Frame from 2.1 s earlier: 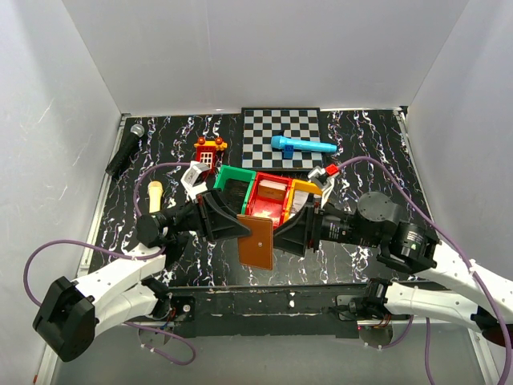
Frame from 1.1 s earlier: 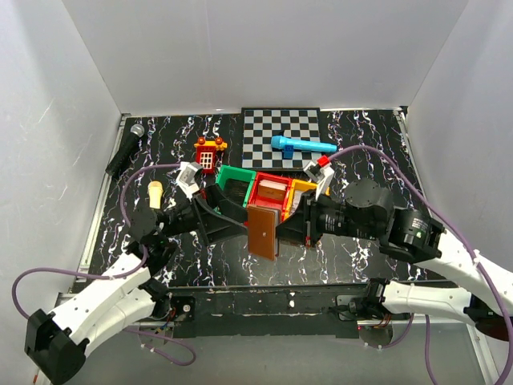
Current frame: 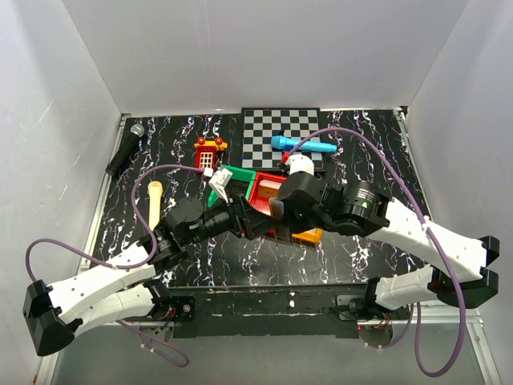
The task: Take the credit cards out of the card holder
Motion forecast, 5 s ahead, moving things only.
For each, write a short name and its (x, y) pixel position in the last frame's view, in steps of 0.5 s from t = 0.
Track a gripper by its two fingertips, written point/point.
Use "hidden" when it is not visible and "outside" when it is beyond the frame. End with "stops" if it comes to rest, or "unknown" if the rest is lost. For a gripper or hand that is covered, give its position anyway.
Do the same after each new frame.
brown leather card holder: (278, 221) (277, 221) (274, 222) (273, 223) (272, 224) (273, 226) (274, 228) (273, 231) (272, 233) (267, 233) (267, 233)
robot's left gripper: (267, 216)/(278, 221) (271, 220)/(274, 221) (268, 224)/(268, 224) (266, 224)/(266, 224) (267, 223)/(267, 223) (267, 223)/(267, 223) (262, 224)/(263, 225) (266, 226)/(274, 231) (262, 225)/(269, 230) (261, 226)/(269, 231) (257, 228)/(262, 232)
robot's right gripper: (286, 220)/(287, 220) (288, 221)/(289, 220) (285, 227)/(290, 225) (276, 229)/(286, 225) (273, 228)/(285, 224) (280, 226)/(286, 225) (291, 224)/(291, 224) (284, 230)/(284, 230) stops

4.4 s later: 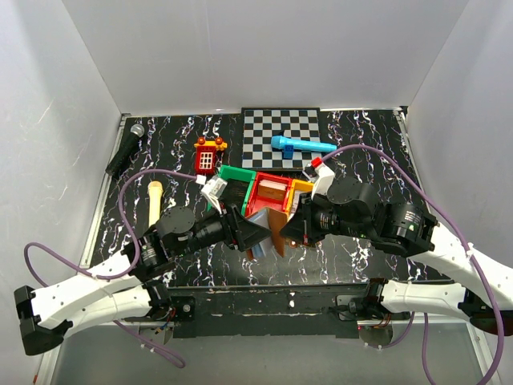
robot's left gripper: (262, 226)/(270, 231) (257, 226)/(263, 231) (256, 229)/(260, 232) (256, 230)/(257, 231) (263, 227)/(264, 227) (258, 222)/(259, 222) (250, 223)/(251, 223) stops
robot's right gripper: (281, 231)/(281, 231) (282, 229)/(282, 229) (281, 229)/(281, 229) (282, 229)/(282, 229) (270, 233)/(282, 230) (268, 230)/(282, 227) (264, 230)/(279, 226) (272, 231)/(272, 231) stops

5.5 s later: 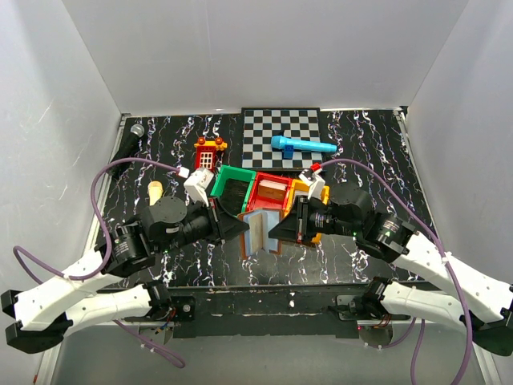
brown leather card holder: (261, 233) (262, 235) (264, 233) (264, 235) (264, 242) (267, 254) (269, 256) (271, 258) stops
robot's left gripper: (248, 226)/(248, 226) (246, 227)/(246, 227) (248, 225)/(248, 225) (247, 226)/(247, 226) (233, 238)/(242, 239) (222, 242)/(233, 240) (237, 246)/(245, 245) (254, 245)/(259, 245) (265, 254)/(269, 255) (264, 258)/(268, 259) (265, 261)/(270, 262)
robot's right gripper: (269, 233)/(270, 233) (269, 230)/(278, 229) (267, 231)/(280, 229) (271, 232)/(274, 232) (277, 239)/(278, 239) (279, 251)/(280, 251) (281, 255)/(281, 255) (284, 258)/(284, 258) (287, 262)/(289, 262) (290, 262)/(291, 262) (285, 259)/(286, 259)

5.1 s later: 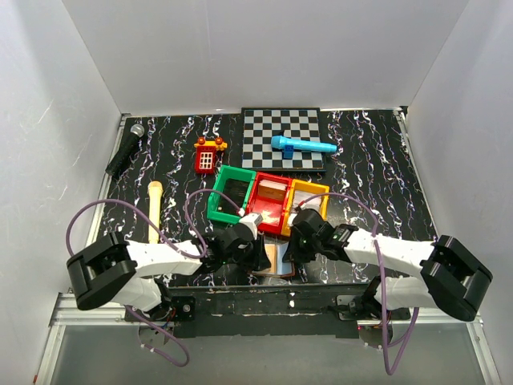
robot's left gripper: (267, 264)/(271, 264) (268, 264)/(271, 264) (268, 264)/(271, 264) (268, 263)/(271, 263) (269, 258)/(274, 259) (277, 260)/(284, 261) (280, 262)/(287, 264) (272, 263)/(278, 264) (269, 261)/(275, 263) (270, 261)/(276, 263) (268, 265)/(273, 267)
robot's right gripper: (284, 259)/(286, 259) (291, 254)/(300, 255) (276, 248)/(281, 247) (266, 260)/(270, 260) (272, 259)/(280, 257) (277, 260)/(283, 259) (290, 262)/(290, 262) (301, 269)/(301, 269) (296, 272)/(296, 272) (285, 260)/(285, 260) (293, 257)/(293, 257)

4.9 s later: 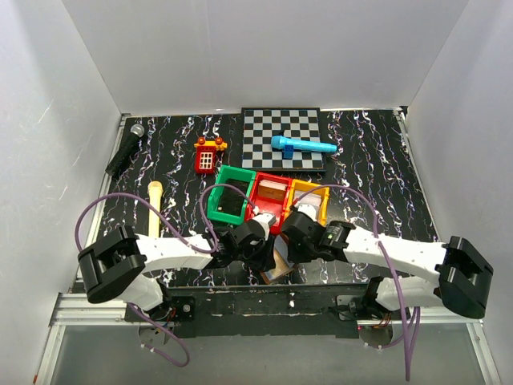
robot's left gripper: (269, 264)/(274, 266) (265, 266)/(270, 268) (254, 267)/(259, 271) (261, 266)/(266, 270) (261, 266)/(266, 270) (254, 259)/(265, 267) (260, 252)/(270, 257) (264, 263)/(272, 267) (259, 261)/(268, 264) (268, 261)/(276, 264) (268, 261)/(276, 265)
robot's right gripper: (290, 257)/(290, 257) (299, 266)/(299, 266) (291, 274)/(291, 274) (290, 269)/(290, 269) (300, 262)/(300, 262) (298, 267)/(298, 267) (291, 270)/(291, 270) (290, 273)/(290, 273) (293, 274)/(293, 274) (295, 274)/(295, 274) (295, 256)/(296, 256)

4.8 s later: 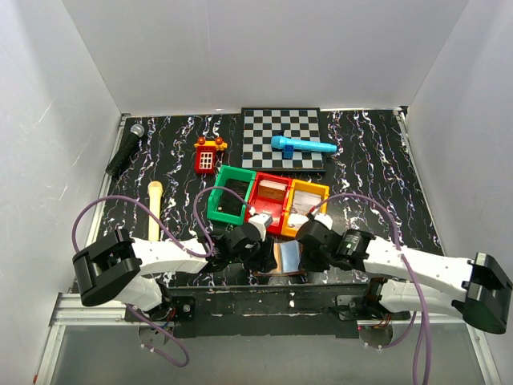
robot's right gripper: (300, 267)/(300, 267) (283, 253)/(289, 252) (279, 257)/(286, 257) (277, 259)/(284, 259) (276, 259)/(283, 260) (275, 259)/(281, 261) (276, 259)/(281, 260) (278, 259)/(283, 260) (281, 260)/(285, 261) stops

